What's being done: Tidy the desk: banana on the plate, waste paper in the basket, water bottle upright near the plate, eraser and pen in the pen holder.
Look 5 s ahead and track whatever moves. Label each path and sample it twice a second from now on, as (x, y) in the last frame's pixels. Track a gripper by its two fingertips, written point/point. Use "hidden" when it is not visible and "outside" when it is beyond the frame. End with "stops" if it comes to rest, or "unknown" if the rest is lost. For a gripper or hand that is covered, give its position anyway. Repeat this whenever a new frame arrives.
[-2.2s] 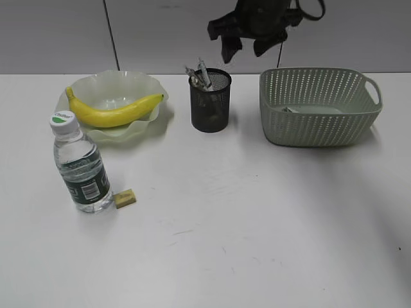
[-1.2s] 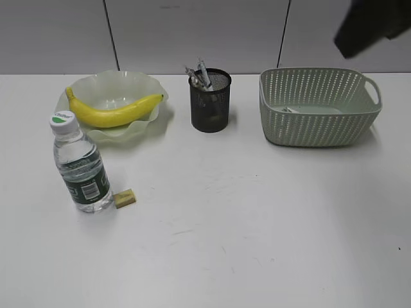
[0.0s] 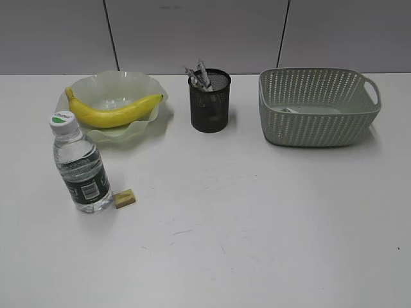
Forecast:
small yellow eraser: (125, 198) (125, 198) (125, 198) (125, 198) (125, 198) (125, 198) (125, 198) (124, 189) (123, 179) (164, 88) (215, 35)
robot's left gripper: outside outside (55, 166)/(72, 180) (102, 164)/(116, 179) (125, 165)/(135, 181) (122, 175)/(129, 193) (124, 185)/(131, 205) (123, 190)/(128, 203) (125, 181)/(128, 189) (167, 79)/(173, 86) (214, 26)/(222, 30)

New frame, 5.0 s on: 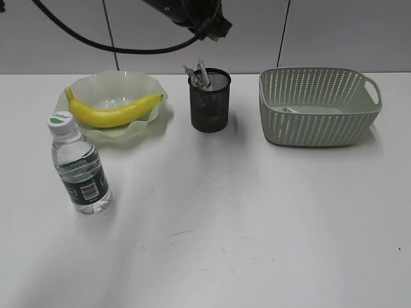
small yellow eraser: (215, 35) hidden hidden hidden (213, 115) stops
robot's left gripper: (214, 26)/(222, 30) (216, 67)/(223, 71) (213, 71)/(220, 77) (211, 65)/(223, 74) (203, 6)/(218, 17) outside outside outside outside stops

